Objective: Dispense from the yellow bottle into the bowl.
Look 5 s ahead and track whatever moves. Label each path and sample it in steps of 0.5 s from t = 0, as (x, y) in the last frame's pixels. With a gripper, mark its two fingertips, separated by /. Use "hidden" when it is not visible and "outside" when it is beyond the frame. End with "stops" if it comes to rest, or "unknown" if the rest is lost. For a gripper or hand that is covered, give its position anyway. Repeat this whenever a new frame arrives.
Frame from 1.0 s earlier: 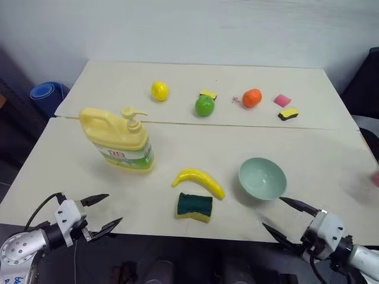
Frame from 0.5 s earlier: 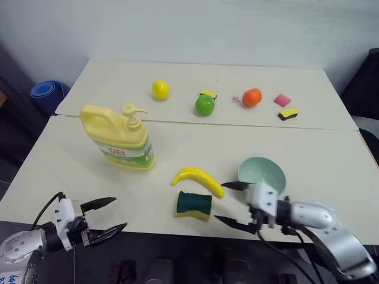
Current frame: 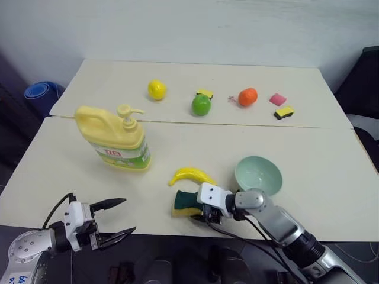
green and yellow sponge: (189, 204) (207, 176) (301, 168) (306, 178) (302, 181) stops
yellow banana: (196, 178) (196, 178) (192, 177) (191, 177) (191, 176) (190, 176) (189, 177) (190, 172) (216, 154) (300, 158) (339, 168)
pale green bowl: (259, 177) (259, 177) (253, 173) stops
left gripper: (126, 199)/(136, 227) (139, 188)/(147, 217) (154, 178)/(161, 209) (131, 180)/(141, 205) (121, 183)/(133, 206) (126, 183)/(138, 208) (138, 178)/(148, 204) (137, 179)/(147, 205) (144, 172)/(154, 199) (156, 169)/(163, 197) (145, 175)/(154, 202)
right gripper: (194, 194)/(189, 215) (214, 176)/(213, 182) (305, 168)/(302, 176) (321, 152)/(309, 172) (246, 151)/(237, 169) (201, 168)/(198, 177) (213, 153)/(212, 158) (195, 165)/(189, 178) (224, 148)/(219, 158) (310, 154)/(305, 158) (276, 164)/(267, 183)

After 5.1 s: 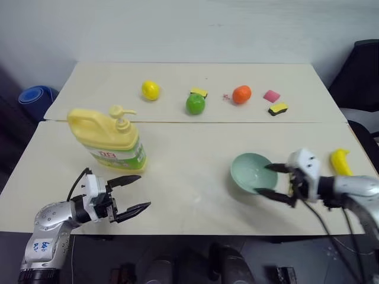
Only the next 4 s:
yellow banana: (345, 170) (345, 170) (345, 170) (342, 169) (336, 166) (336, 166) (336, 166) (336, 166) (340, 168)
pale green bowl: (252, 173) (253, 172) (219, 158) (160, 133) (147, 123) (144, 122) (154, 125) (208, 136) (227, 149)
left gripper: (142, 176)/(151, 203) (127, 175)/(140, 200) (94, 152)/(112, 167) (103, 92)/(105, 95) (123, 93)/(125, 96) (124, 94)/(126, 97) (119, 95)/(121, 99) (105, 104)/(107, 108) (128, 170)/(133, 183)
right gripper: (264, 167)/(253, 189) (240, 183)/(233, 196) (214, 173)/(210, 180) (163, 149)/(160, 158) (152, 139)/(149, 149) (149, 138)/(147, 148) (159, 140)/(156, 150) (207, 149)/(204, 156) (229, 159)/(225, 179)

